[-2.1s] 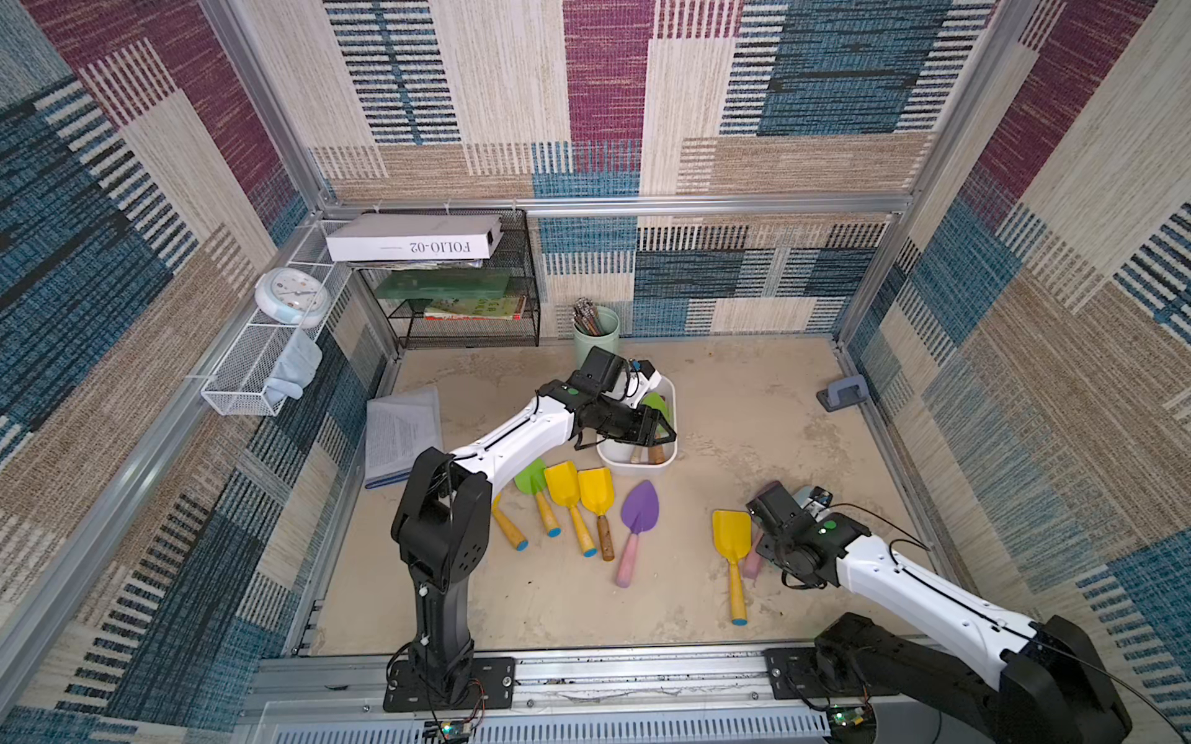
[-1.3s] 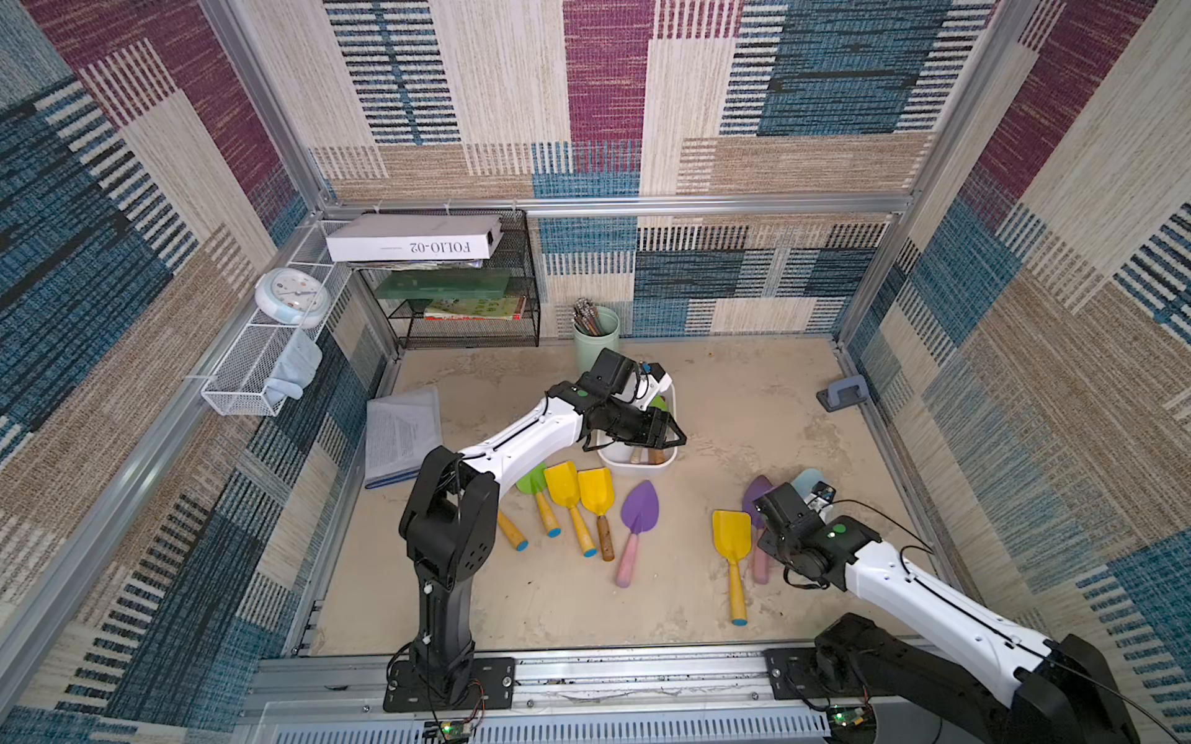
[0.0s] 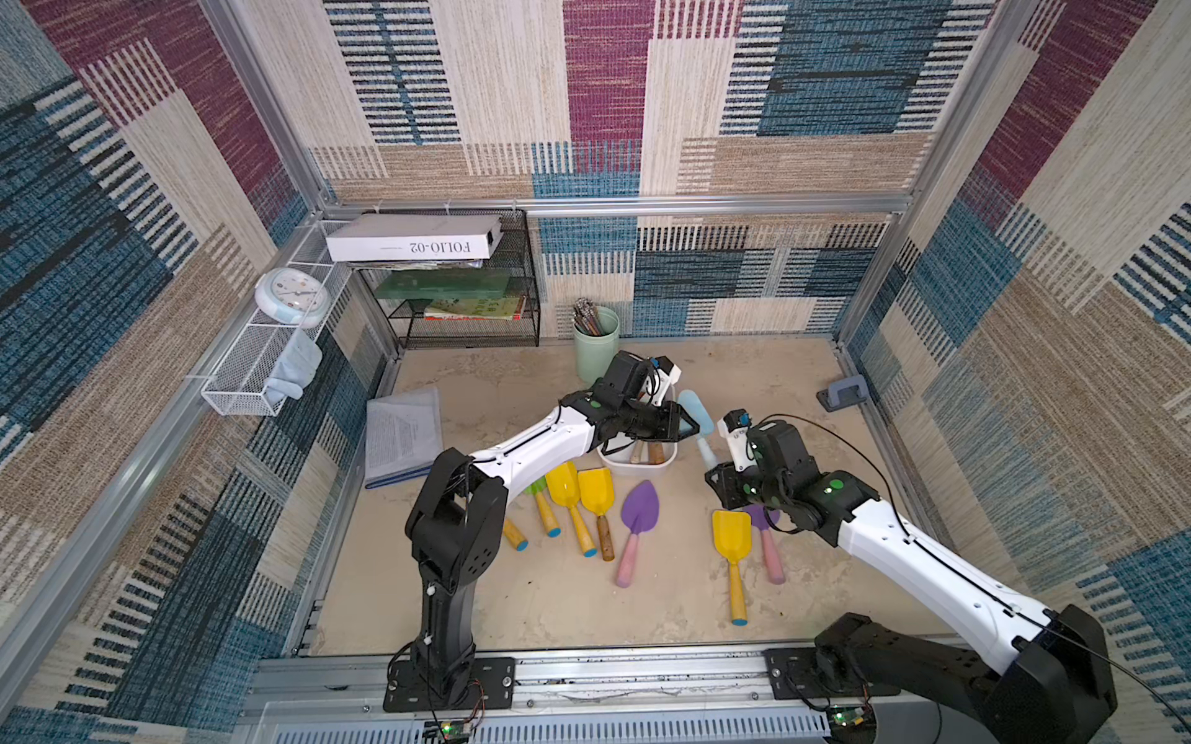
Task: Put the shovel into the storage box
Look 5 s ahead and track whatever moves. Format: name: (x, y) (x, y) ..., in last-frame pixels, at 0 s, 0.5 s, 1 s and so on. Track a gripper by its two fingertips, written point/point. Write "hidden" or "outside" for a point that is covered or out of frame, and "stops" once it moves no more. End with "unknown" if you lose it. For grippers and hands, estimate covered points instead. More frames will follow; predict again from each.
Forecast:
light blue shovel: (703, 433) (703, 428) (687, 420) (660, 409) (633, 398) (625, 413) (627, 418) (629, 420) (618, 426) stops
robot's left gripper: (687, 430)/(698, 430) (688, 420)/(688, 420) (674, 408)/(675, 408) (624, 380)/(625, 380) (618, 379)/(618, 379) (618, 399)/(618, 399) (621, 407)/(621, 407) (620, 408)/(626, 409) (612, 403)/(633, 406) (613, 389)/(637, 393) (610, 388)/(636, 393)
robot's right gripper: (708, 477)/(718, 474) (706, 475)/(716, 473) (701, 467)/(725, 463) (707, 469)/(731, 464) (707, 475)/(731, 470) (707, 478)/(730, 474) (706, 478)/(729, 474) (705, 479)/(728, 475) (706, 479)/(729, 474) (710, 481)/(733, 476) (729, 490)/(755, 490)

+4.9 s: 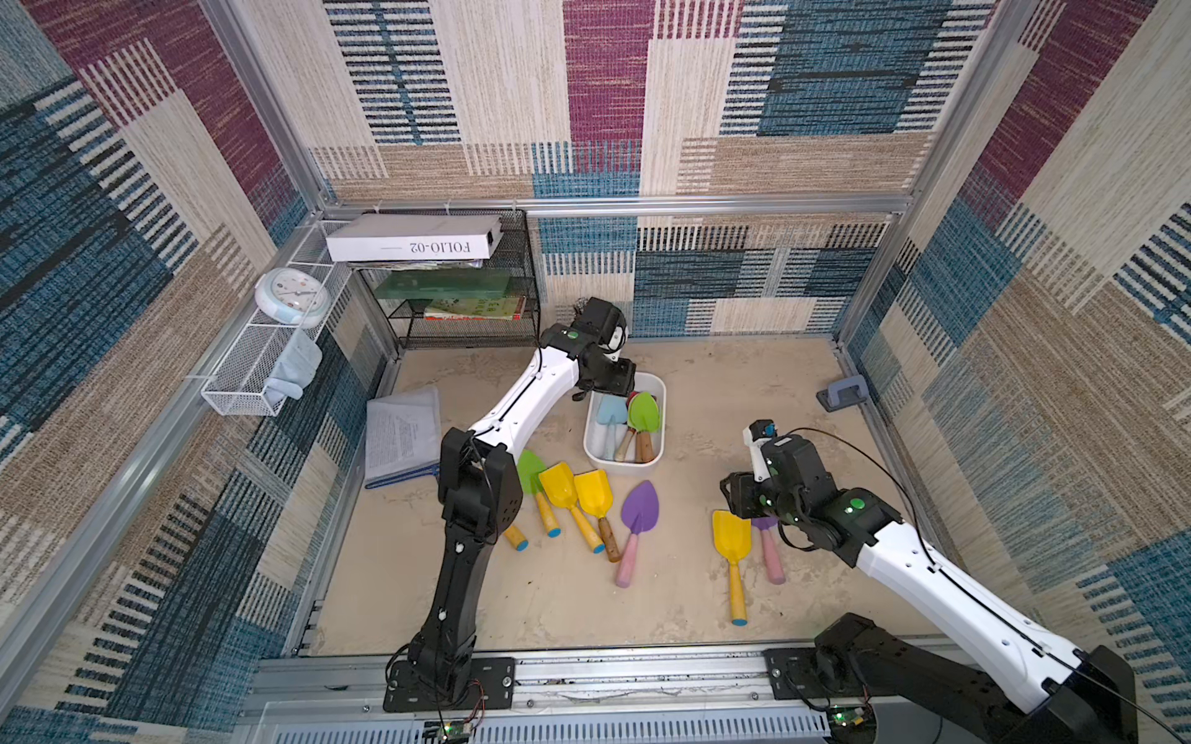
purple shovel with pink handle: (765, 528) (765, 528) (765, 528) (765, 528) (745, 501) (721, 467) (708, 451) (704, 446) (680, 437) (634, 398) (619, 400)
robot's left gripper: (608, 384)/(634, 388) (619, 414)/(644, 416) (628, 431)/(653, 437) (631, 437)/(656, 443) (643, 443)/(669, 449) (666, 439)/(691, 442) (680, 436)/(697, 439) (695, 430)/(695, 430) (678, 417)/(678, 417) (624, 370)/(624, 370) (615, 383)/(616, 383)
robot's right gripper: (723, 485)/(748, 483) (750, 515)/(776, 521) (762, 546)/(785, 552) (763, 561)/(782, 567) (766, 541)/(777, 545) (722, 501)/(732, 502) (705, 494)/(715, 493) (703, 495)/(713, 493) (698, 485)/(721, 483) (708, 490)/(731, 487) (709, 491)/(732, 488)

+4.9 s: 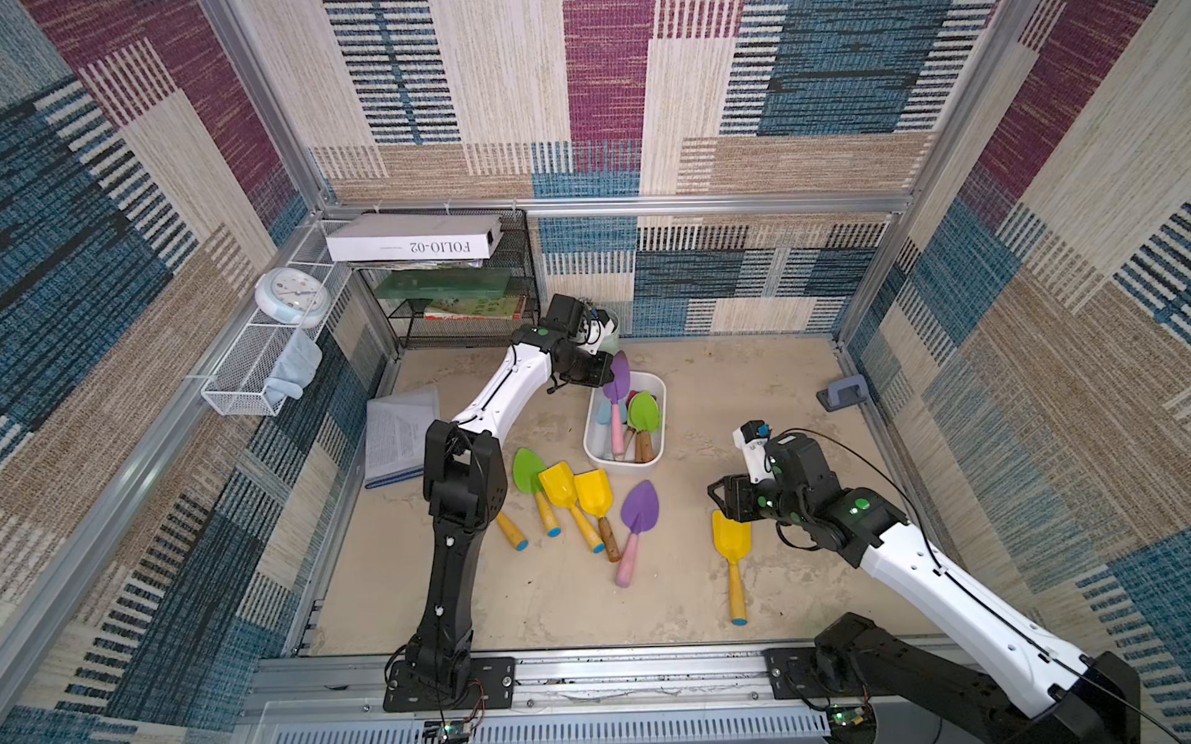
purple shovel with pink handle: (618, 398) (622, 406) (625, 412) stops
yellow shovel with yellow handle: (733, 562) (733, 562) (733, 562) (733, 562) (733, 562) (733, 562) (734, 563) (717, 533) (687, 489) (679, 467) (674, 459)
robot's left gripper: (613, 379)/(614, 379) (618, 385)/(618, 385) (618, 394)/(619, 394) (613, 399)/(624, 400) (615, 391)/(631, 391) (640, 392)/(659, 396) (643, 411)/(663, 415) (642, 429)/(661, 433) (654, 446)/(674, 450) (653, 449)/(669, 453) (654, 439)/(658, 439)
robot's right gripper: (709, 491)/(732, 488) (708, 492)/(731, 490) (707, 495)/(729, 492) (706, 497)/(729, 494) (710, 499)/(734, 499) (723, 559)/(750, 564) (723, 590)/(746, 594) (719, 568)/(730, 570) (681, 517)/(691, 514) (677, 498)/(687, 495) (672, 489)/(682, 487)

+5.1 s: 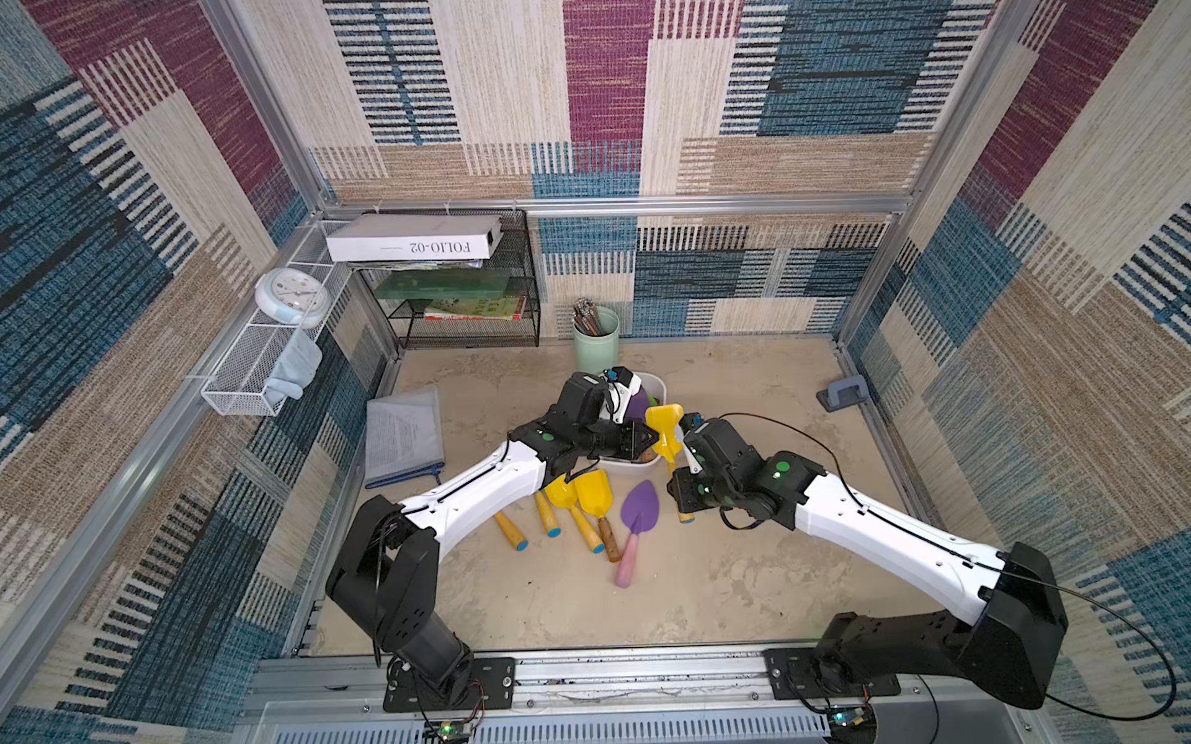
yellow shovel with yellow handle: (674, 458) (676, 454) (653, 445) (629, 414) (618, 395) (619, 403) (622, 410) (622, 417) stops
robot's left gripper: (654, 437)/(657, 438) (658, 432)/(660, 433) (641, 428)/(642, 428) (605, 378)/(606, 379) (612, 372)/(613, 372) (609, 380)/(610, 380) (613, 389)/(614, 389) (611, 398)/(612, 398) (600, 401)/(615, 401) (610, 373)/(628, 373) (592, 409)/(614, 409)
robot's right gripper: (671, 487)/(681, 486) (671, 485)/(682, 483) (676, 455)/(700, 454) (684, 449)/(705, 448) (688, 454)/(708, 453) (689, 459)/(710, 458) (688, 461)/(708, 460) (687, 463)/(707, 462) (688, 464)/(707, 463) (690, 473)/(710, 471) (659, 521)/(682, 520)

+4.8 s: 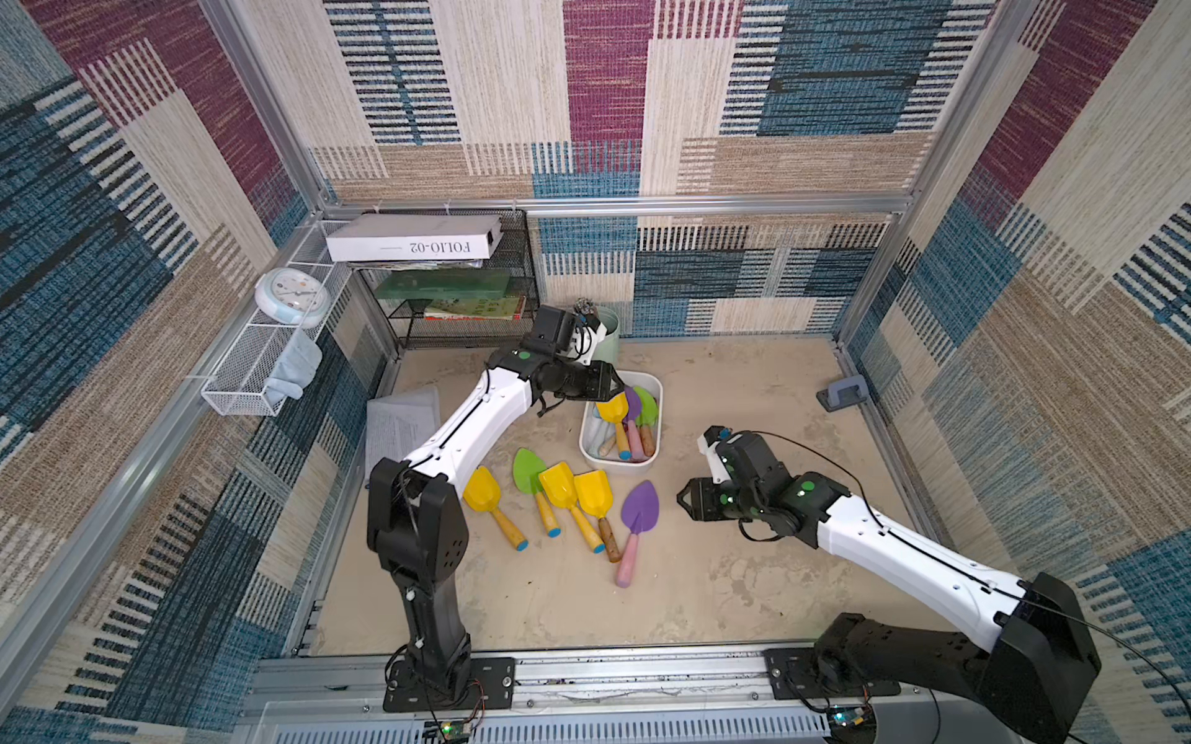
purple shovel with pink handle: (635, 528) (635, 528) (635, 528) (632, 528) (634, 522) (631, 505) (623, 487) (623, 474) (623, 467) (622, 438) (617, 401)
robot's left gripper: (603, 387)/(623, 388) (574, 433)/(598, 431) (554, 453)/(580, 450) (551, 457)/(578, 454) (553, 456)/(579, 453) (569, 459)/(594, 455) (587, 455)/(608, 452) (596, 454)/(606, 453) (607, 446)/(608, 445) (609, 421)/(609, 421) (607, 368)/(607, 368)
robot's right gripper: (678, 499)/(699, 498) (646, 539)/(671, 540) (618, 558)/(644, 560) (621, 562)/(640, 564) (629, 563)/(639, 564) (637, 542)/(648, 542) (626, 522)/(636, 520) (631, 509)/(641, 506) (632, 508)/(643, 505) (640, 486)/(664, 481) (674, 480)/(697, 477)

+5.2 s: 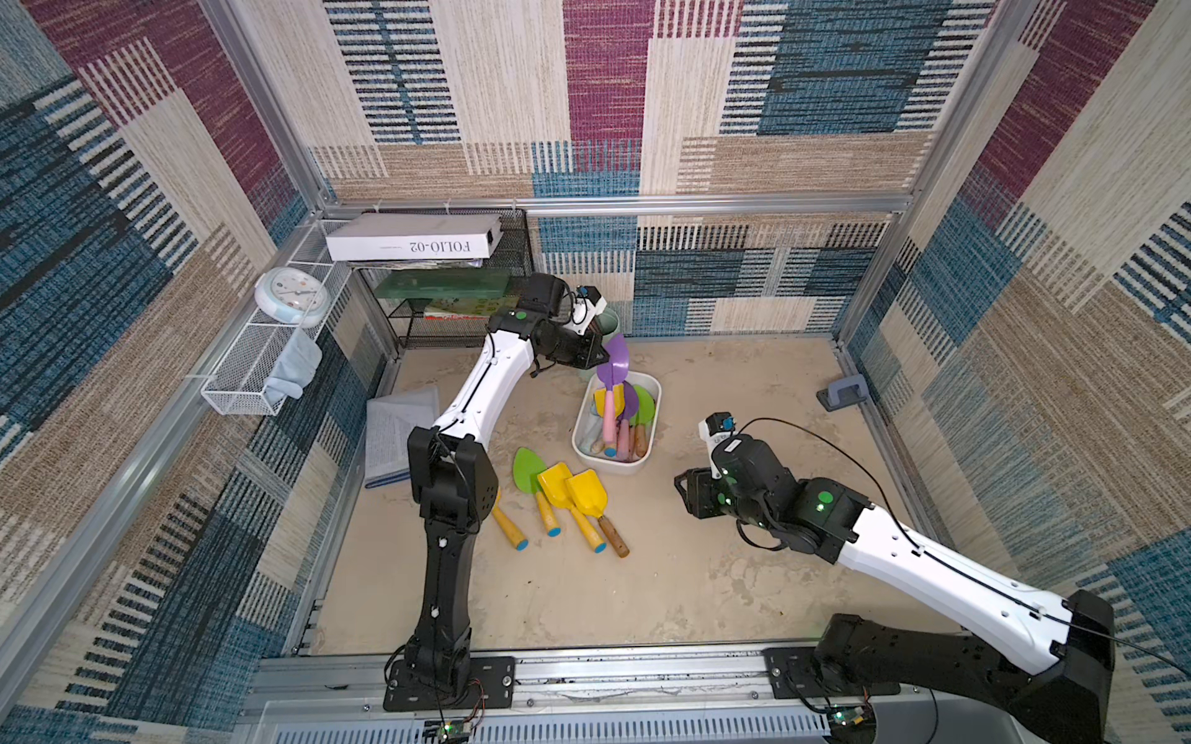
purple shovel with pink handle: (612, 389) (608, 395) (605, 398) (607, 409) (606, 416) stops
robot's left gripper: (607, 359)/(608, 359) (608, 372)/(608, 372) (605, 371)/(605, 372) (606, 388)/(606, 388) (599, 395)/(608, 397) (590, 385)/(612, 389) (566, 379)/(595, 379) (519, 509)/(550, 493) (490, 549)/(518, 523) (501, 542)/(527, 520) (512, 537)/(519, 531)

